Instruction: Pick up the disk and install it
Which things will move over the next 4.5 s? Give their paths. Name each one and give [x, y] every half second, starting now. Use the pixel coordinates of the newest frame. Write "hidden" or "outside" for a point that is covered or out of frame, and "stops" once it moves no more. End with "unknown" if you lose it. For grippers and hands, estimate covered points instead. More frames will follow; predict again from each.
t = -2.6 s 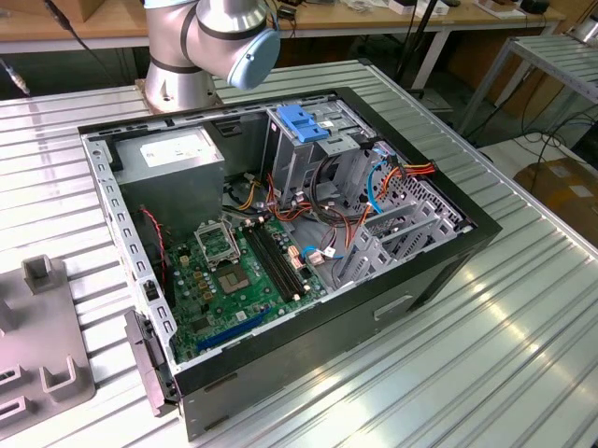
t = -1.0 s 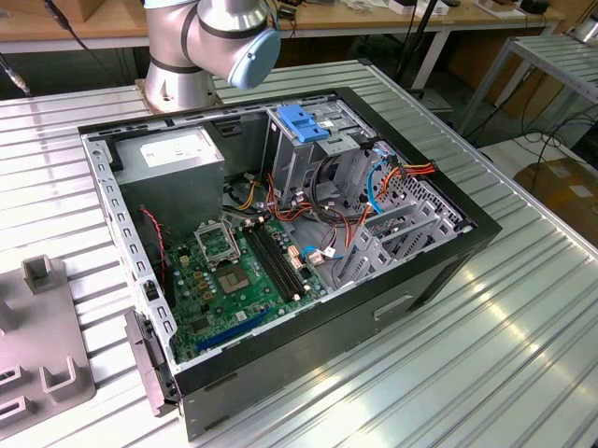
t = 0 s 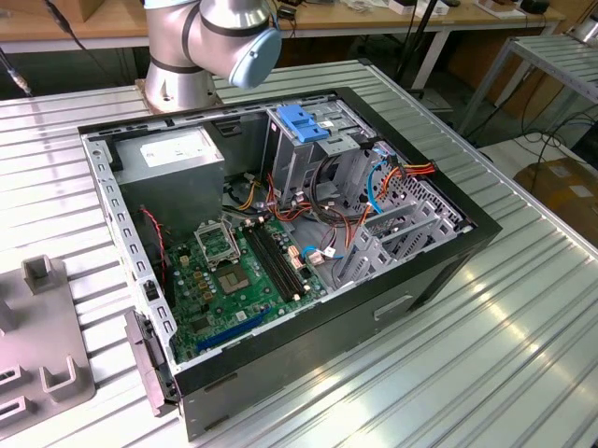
hard disk in blue caddy: hidden hidden hidden hidden hidden hidden hidden [4, 108] [8, 95] [15, 73]

